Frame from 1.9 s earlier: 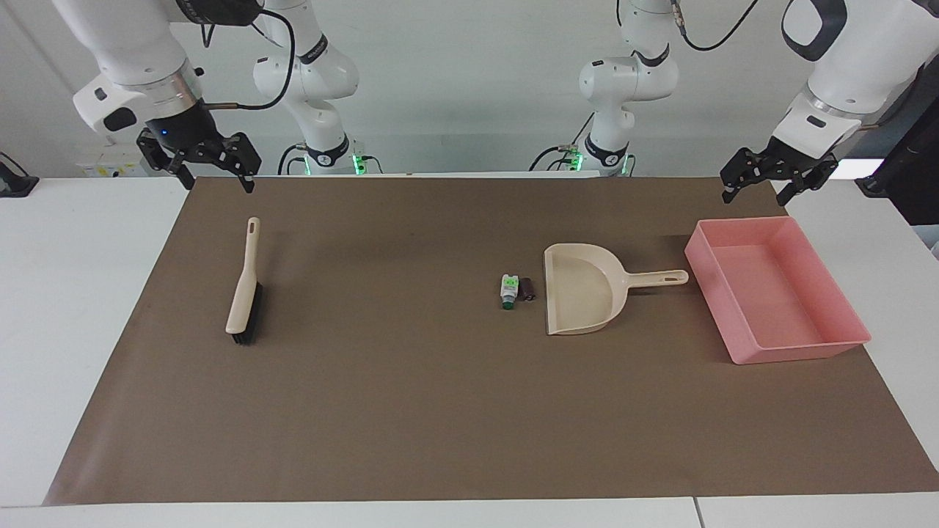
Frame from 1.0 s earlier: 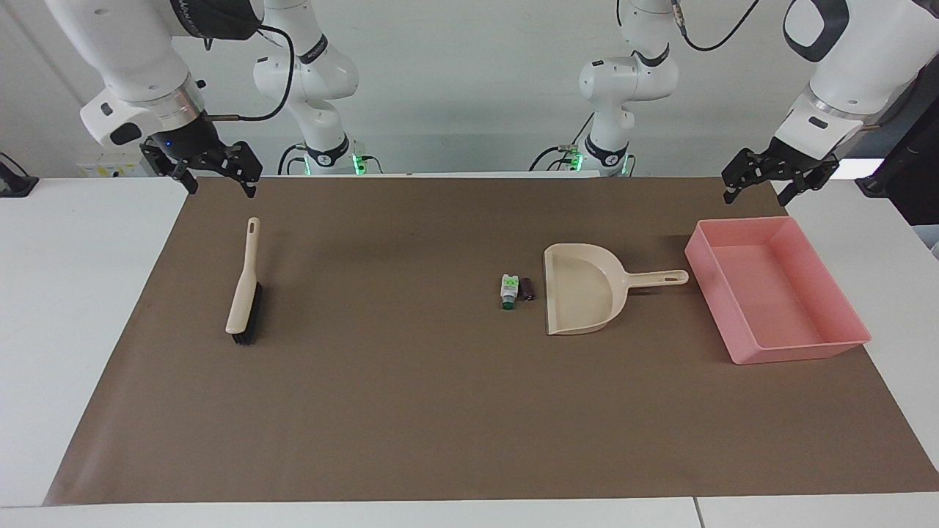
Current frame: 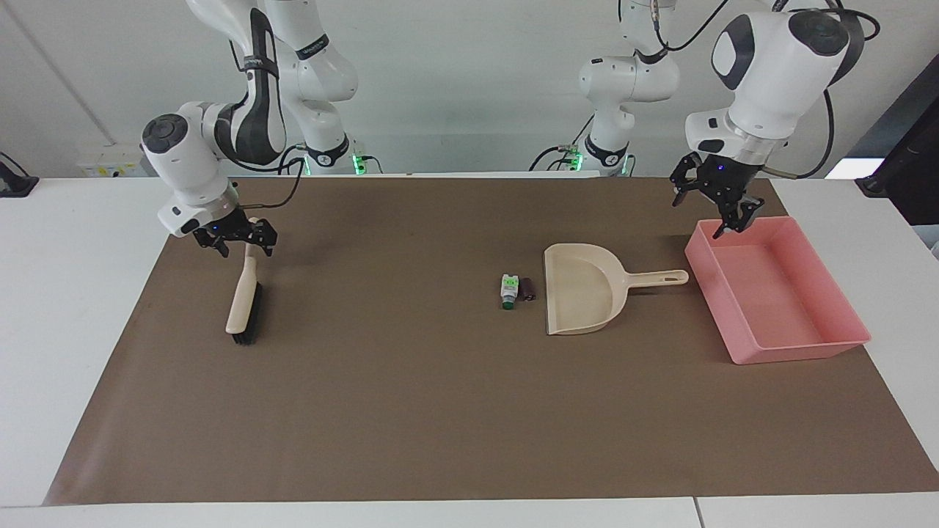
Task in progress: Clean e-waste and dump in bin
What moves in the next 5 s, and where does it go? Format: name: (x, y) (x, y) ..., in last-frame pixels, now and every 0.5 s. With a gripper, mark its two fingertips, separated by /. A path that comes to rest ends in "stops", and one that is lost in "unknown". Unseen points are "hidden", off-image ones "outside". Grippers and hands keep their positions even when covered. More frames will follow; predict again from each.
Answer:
beige hand brush: (245, 289) (245, 289) (245, 289) (245, 289) (256, 289) (342, 277) (409, 267) (457, 267) (481, 270) (516, 269) (558, 259)
green and grey push-button switch: (509, 292) (509, 292) (509, 292) (509, 292) (509, 292) (509, 292) (509, 292) (510, 292) (511, 291) (531, 284) (574, 272)
small black electronic component: (527, 289) (527, 289) (527, 289) (527, 289) (527, 289) (527, 289) (527, 289) (527, 289) (527, 289) (548, 286) (596, 280)
robot's left gripper: (683, 204)/(722, 233) (664, 234)/(683, 267) (650, 268)/(661, 301) (643, 265)/(651, 296) (642, 265)/(650, 294) (643, 270)/(648, 292) (643, 276)/(647, 287) (640, 276)/(643, 287) (641, 270)/(644, 281) stops
robot's right gripper: (226, 254)/(267, 253) (230, 255)/(269, 254) (238, 256)/(267, 255) (247, 257)/(260, 257) (253, 254)/(264, 254) (334, 238)/(345, 237) (412, 226)/(423, 226) (455, 227)/(465, 226) (471, 241)/(481, 241) (498, 232)/(507, 231) (547, 222)/(557, 219)

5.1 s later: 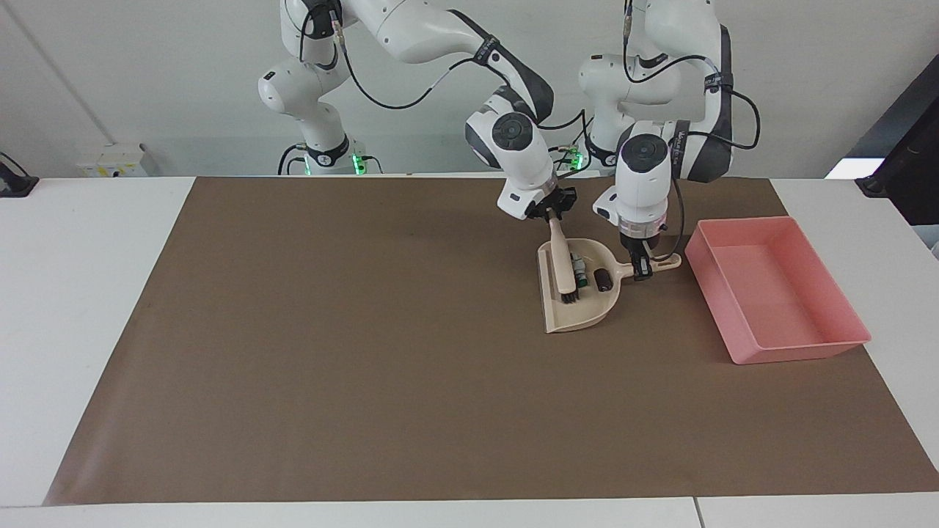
beige hand brush: (562, 257) (544, 245) (503, 242) (410, 263) (304, 293) (250, 303) stops
beige dustpan: (585, 283) (576, 275) (560, 269) (575, 266) (610, 260) (691, 249) (784, 244) (847, 252) (871, 263) (878, 267) (883, 265)
green and grey push-button switch: (580, 271) (567, 263) (551, 257) (567, 254) (605, 250) (683, 240) (773, 232) (838, 236) (861, 245) (820, 262) (750, 283)
small black electronic component: (603, 279) (580, 275) (574, 274) (588, 272) (621, 268) (700, 258) (793, 248) (864, 249) (884, 257) hidden hidden
robot's left gripper: (638, 267)/(641, 278) (628, 266)/(630, 277) (610, 267)/(612, 278) (614, 270)/(617, 282) (649, 266)/(654, 278) (731, 242)/(738, 255) (833, 227)/(845, 238) (912, 219)/(925, 231) outside outside outside
robot's right gripper: (550, 221)/(559, 218) (531, 206)/(541, 204) (490, 203)/(501, 202) (402, 220)/(414, 220) (291, 258)/(303, 258) (242, 266)/(253, 266) (242, 269)/(253, 269) (227, 268)/(257, 266) (190, 233)/(240, 234) (184, 192)/(238, 198) (191, 194)/(244, 200)

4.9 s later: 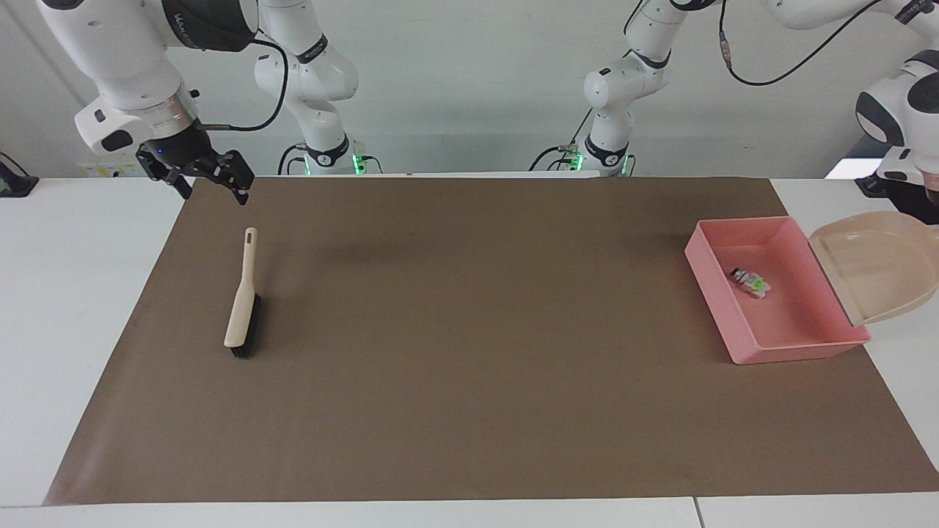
beige dustpan: (883, 265) (881, 263) (890, 260) (880, 252) (873, 250) (818, 256) (775, 262) (691, 272) (604, 289) (559, 295) (558, 295)
robot's left gripper: outside outside outside outside outside (890, 210)/(901, 222) (846, 234)/(854, 246) (744, 256)/(749, 269) (659, 280)/(662, 292) (611, 283)/(614, 294) (609, 284)/(612, 295)

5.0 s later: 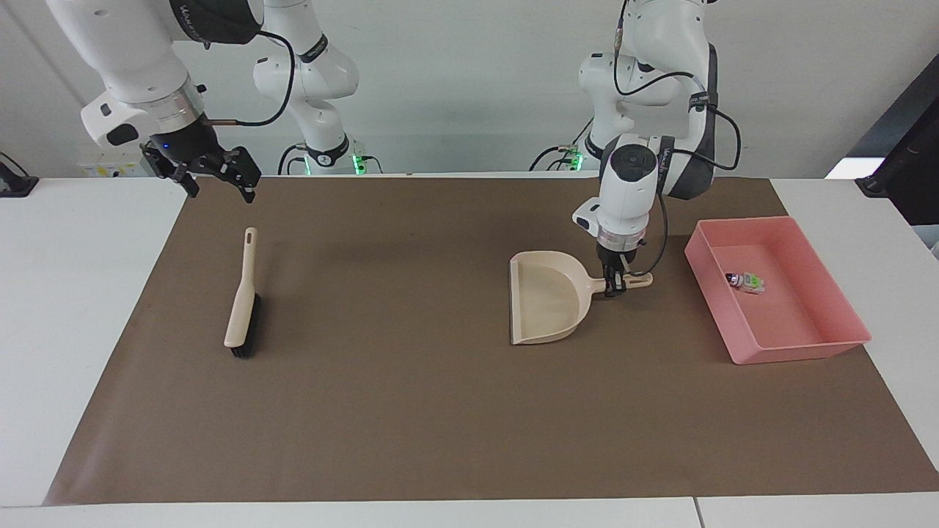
robot's left gripper: (609, 284)/(612, 295) (608, 278)/(612, 298) (613, 266)/(621, 299) (667, 255)/(686, 290) (730, 244)/(765, 274) (740, 219)/(786, 240) (737, 196)/(787, 201) (747, 174)/(797, 176) stops

